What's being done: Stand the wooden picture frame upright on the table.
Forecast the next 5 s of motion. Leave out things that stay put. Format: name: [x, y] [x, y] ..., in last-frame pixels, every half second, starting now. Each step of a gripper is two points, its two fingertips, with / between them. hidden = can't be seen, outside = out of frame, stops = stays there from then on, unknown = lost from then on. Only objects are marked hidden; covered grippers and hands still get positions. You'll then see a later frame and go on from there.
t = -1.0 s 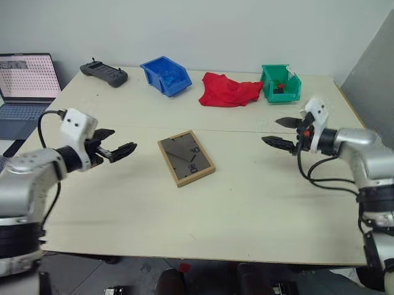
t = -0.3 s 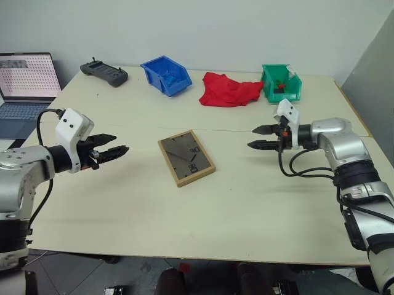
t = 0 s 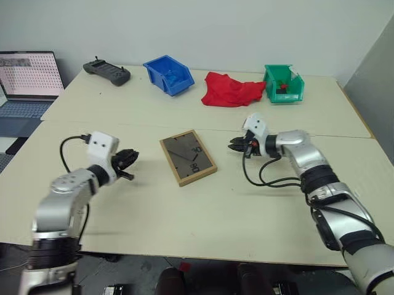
wooden picture frame: [187, 158] [188, 157] [206, 168] [214, 181] [217, 186] [210, 186] [195, 186] [192, 184] [203, 139] [203, 145] [204, 151]
left gripper: [139, 153]/[134, 151] [169, 160]/[166, 159] [183, 168]/[180, 166] [193, 177]/[191, 175] [179, 195]/[175, 190] [182, 197]/[178, 199] [201, 202]/[195, 205] [196, 197]/[191, 202] [209, 160]/[205, 166] [208, 165]/[204, 172] [208, 171]/[204, 177]
right gripper: [228, 146]/[230, 141] [209, 152]/[210, 150] [224, 165]/[225, 162] [235, 181]/[236, 178] [241, 176]/[243, 175] [230, 182]/[231, 180] [217, 187]/[219, 186] [238, 168]/[239, 166] [207, 136]/[213, 127] [220, 139]/[225, 122] [232, 142]/[237, 117]

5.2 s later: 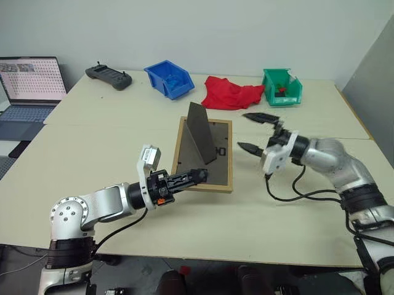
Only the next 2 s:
wooden picture frame: [204, 154] [207, 157] [209, 142] [210, 123] [212, 131]
left gripper: [207, 173]/[204, 179] [211, 175]/[207, 182] [194, 161]/[190, 166] [175, 152]/[162, 148] [186, 173]/[162, 160]
right gripper: [237, 143]/[242, 115] [222, 148]/[221, 132] [218, 137]/[218, 136] [212, 134]/[216, 136] [208, 150]/[214, 147]

